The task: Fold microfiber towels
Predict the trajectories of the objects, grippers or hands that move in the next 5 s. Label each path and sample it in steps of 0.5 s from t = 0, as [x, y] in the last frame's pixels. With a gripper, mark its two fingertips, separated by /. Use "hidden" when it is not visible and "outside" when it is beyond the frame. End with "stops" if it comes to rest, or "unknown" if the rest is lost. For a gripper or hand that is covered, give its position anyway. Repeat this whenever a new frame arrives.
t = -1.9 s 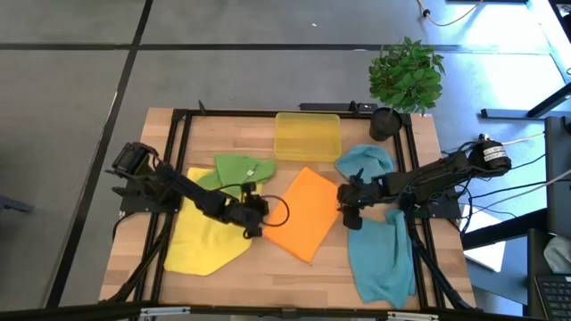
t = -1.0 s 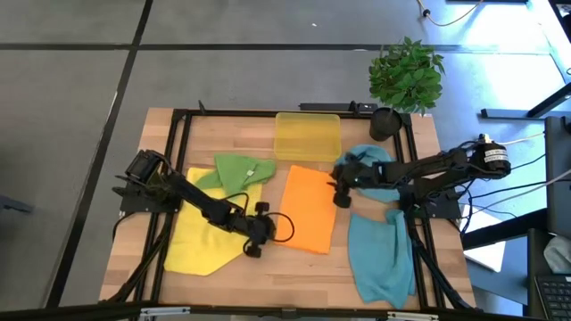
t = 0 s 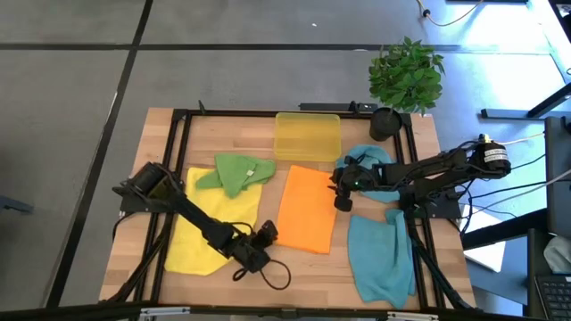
robot's left gripper: [277, 236]/[273, 240] [280, 238]/[277, 241] [281, 240]/[281, 240] [292, 238]/[292, 238] [297, 226]/[297, 226] [299, 218]/[299, 218] stops
robot's right gripper: [328, 187]/[330, 180] [324, 201]/[325, 193] [333, 233]/[331, 225] [335, 247]/[330, 231] [327, 248]/[324, 229] [324, 271]/[318, 252] [325, 265]/[321, 249] [327, 265]/[324, 249] [328, 268]/[326, 252] [330, 265]/[327, 249] [325, 263]/[323, 247]

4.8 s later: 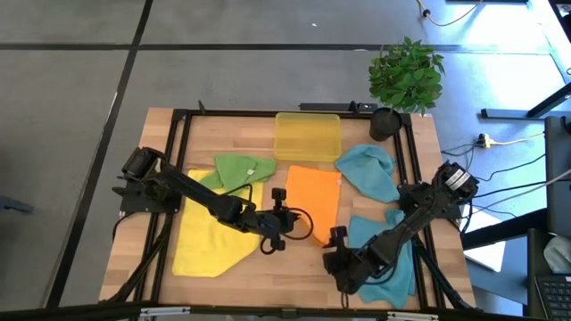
orange microfiber towel: [313, 202] [313, 201] [313, 201] [313, 201] [307, 217] [302, 229] [301, 221] [299, 215] [298, 212] stops
robot's left gripper: [300, 215]/[300, 215] [300, 213]/[300, 213] [300, 213]/[300, 213] [300, 213]/[300, 213] [286, 245]/[286, 245] [284, 239]/[284, 239] [285, 206]/[285, 206] [282, 194]/[282, 194] [282, 189]/[282, 189] [281, 180]/[282, 185] [286, 204]/[287, 210]
robot's right gripper: [326, 264]/[324, 248] [326, 254]/[327, 238] [326, 254]/[328, 239] [328, 245]/[329, 244] [330, 267]/[330, 267] [330, 257]/[330, 257] [331, 224]/[331, 223] [325, 210]/[325, 210] [326, 204]/[326, 204] [327, 207]/[330, 200] [326, 213]/[328, 204]

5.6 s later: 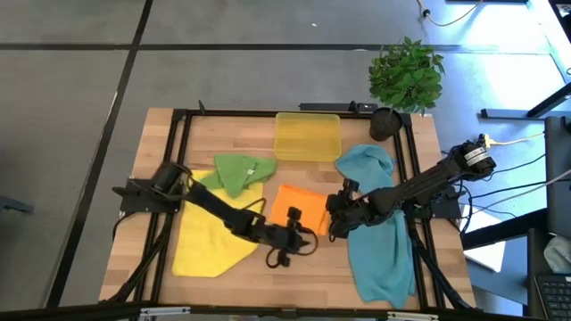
orange microfiber towel: [300, 209] [300, 209] [299, 208] [306, 225] [294, 235] [290, 235] [289, 234] [288, 232] [287, 231] [297, 217] [300, 229]
robot's left gripper: [312, 234]/[310, 243] [319, 225]/[316, 237] [318, 224]/[317, 228] [310, 257]/[310, 257] [291, 264]/[291, 264] [285, 251]/[285, 251] [286, 250]/[286, 250] [286, 251]/[286, 251] [286, 251]/[286, 251] [296, 232]/[296, 232] [296, 251]/[296, 251]
robot's right gripper: [328, 209]/[331, 200] [328, 209]/[331, 200] [328, 209]/[331, 200] [333, 218]/[334, 209] [330, 241]/[329, 231] [320, 254]/[316, 242] [304, 265]/[299, 245] [305, 255]/[302, 240] [308, 243]/[307, 238] [322, 221]/[322, 221] [325, 241]/[325, 241]

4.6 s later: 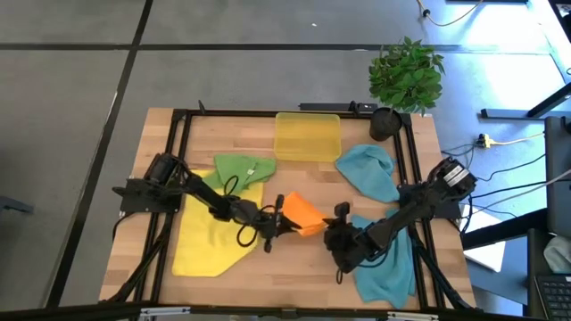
orange microfiber towel: [300, 214] [300, 233] [291, 242] [289, 238] [290, 240] [293, 247] [295, 251] [294, 249] [295, 251] [297, 253] [299, 254]
robot's left gripper: [301, 232]/[301, 232] [291, 254]/[291, 254] [276, 261]/[276, 261] [268, 257]/[268, 257] [269, 260]/[269, 260] [274, 281]/[274, 281] [277, 265]/[277, 265] [271, 279]/[271, 279] [282, 259]/[282, 259] [285, 244]/[285, 244] [286, 241]/[285, 246]
robot's right gripper: [324, 220]/[324, 220] [322, 248]/[322, 248] [308, 270]/[308, 270] [303, 271]/[303, 271] [304, 267]/[304, 267] [311, 285]/[311, 285] [311, 273]/[311, 273] [311, 282]/[311, 282] [305, 264]/[305, 264] [309, 265]/[309, 265] [311, 266]/[311, 265]

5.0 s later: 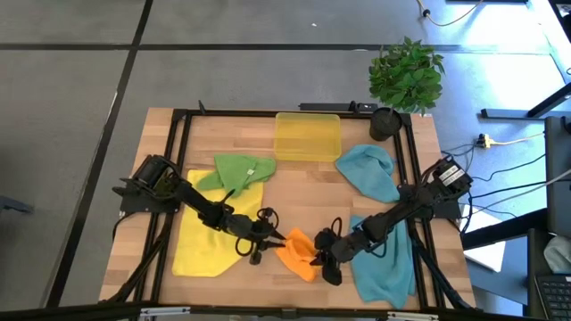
orange microfiber towel: [299, 254] [300, 251] [301, 246] [302, 245] [302, 244] [304, 241] [305, 240] [302, 239] [300, 236] stops
robot's left gripper: [286, 241]/[285, 246] [287, 235]/[286, 242] [283, 249]/[280, 255] [291, 233]/[290, 239] [290, 231]/[289, 238] [290, 223]/[290, 230] [291, 243]/[290, 250] [290, 246]/[288, 252] [290, 245]/[288, 251] [295, 246]/[292, 252] [292, 238]/[286, 248]
robot's right gripper: [311, 266]/[311, 265] [315, 257]/[315, 257] [313, 252]/[314, 249] [315, 252]/[316, 246] [321, 247]/[322, 232] [325, 238]/[328, 222] [313, 255]/[314, 238] [313, 231]/[314, 228] [313, 227]/[313, 227] [310, 227]/[310, 227] [308, 229]/[308, 229]

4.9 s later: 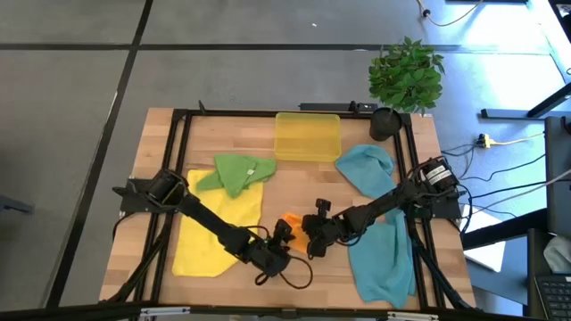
orange microfiber towel: [296, 235] [295, 237] [294, 237] [299, 236] [303, 234] [305, 230] [305, 227] [305, 229] [303, 226] [301, 205] [297, 165]
robot's left gripper: [294, 237]/[289, 247] [292, 235]/[287, 243] [292, 235]/[288, 241] [290, 241]/[290, 241] [292, 241]/[292, 241] [296, 233]/[296, 233] [297, 235]/[297, 235] [294, 234]/[293, 237] [286, 229]/[283, 241] [286, 220]/[284, 234] [281, 217]/[280, 231]
robot's right gripper: [308, 229]/[309, 228] [305, 232]/[305, 231] [305, 232]/[305, 232] [308, 229]/[308, 228] [315, 245]/[315, 236] [310, 256]/[310, 238] [313, 248]/[313, 233] [313, 239]/[313, 238] [315, 236]/[315, 235] [315, 210]/[315, 210] [313, 160]/[313, 159]

